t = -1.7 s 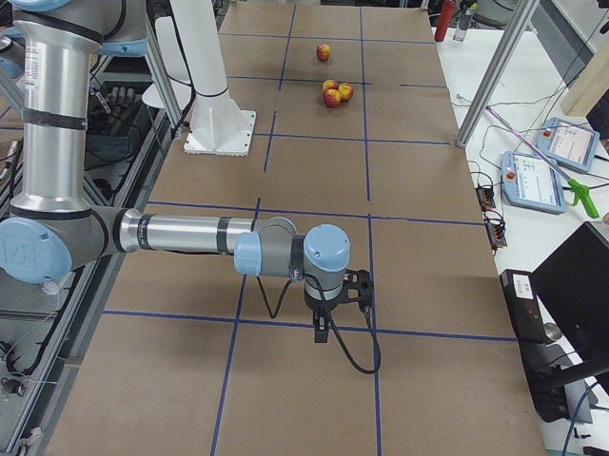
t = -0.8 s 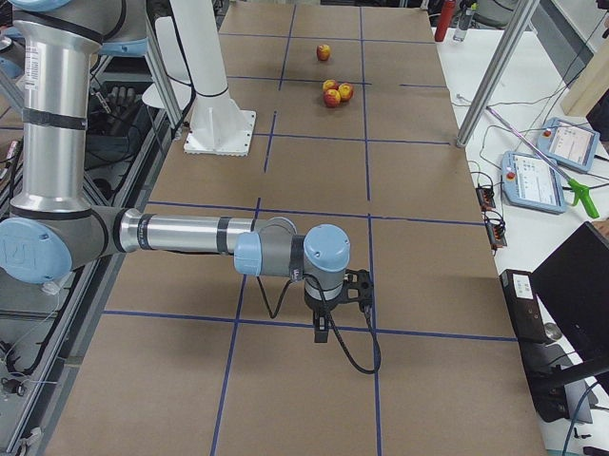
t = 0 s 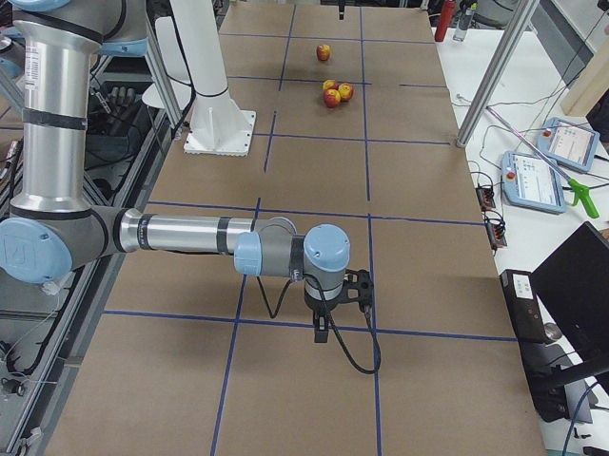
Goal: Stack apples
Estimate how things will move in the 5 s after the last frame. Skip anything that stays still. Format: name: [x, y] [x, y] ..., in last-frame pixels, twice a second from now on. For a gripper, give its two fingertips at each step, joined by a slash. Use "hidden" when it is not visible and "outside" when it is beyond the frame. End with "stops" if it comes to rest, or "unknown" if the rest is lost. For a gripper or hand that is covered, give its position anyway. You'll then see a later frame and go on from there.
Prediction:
red-yellow apple: [324, 52] [324, 52] [324, 52] [324, 52] [323, 52] [323, 51] [323, 50] [334, 59] [337, 66] [337, 72] [336, 78]
robot's left gripper: [343, 19]/[342, 25] [336, 38]/[336, 44] [331, 48]/[331, 54] [330, 51]/[330, 58] [327, 54]/[327, 62] [324, 57]/[324, 64] [322, 56]/[322, 61] [334, 65]/[337, 70] [336, 75]/[341, 81] [336, 80]/[340, 86] [335, 84]/[339, 90]

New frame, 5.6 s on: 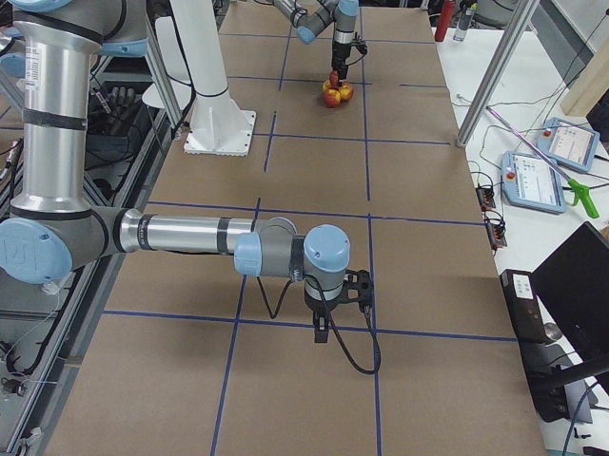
robot's left gripper: [336, 84]/[340, 91] [336, 84]/[340, 91] [336, 83]/[341, 90] [336, 80]/[341, 89] [346, 61]/[350, 69] [349, 30]/[350, 38] [345, 1]/[343, 11] outside stops

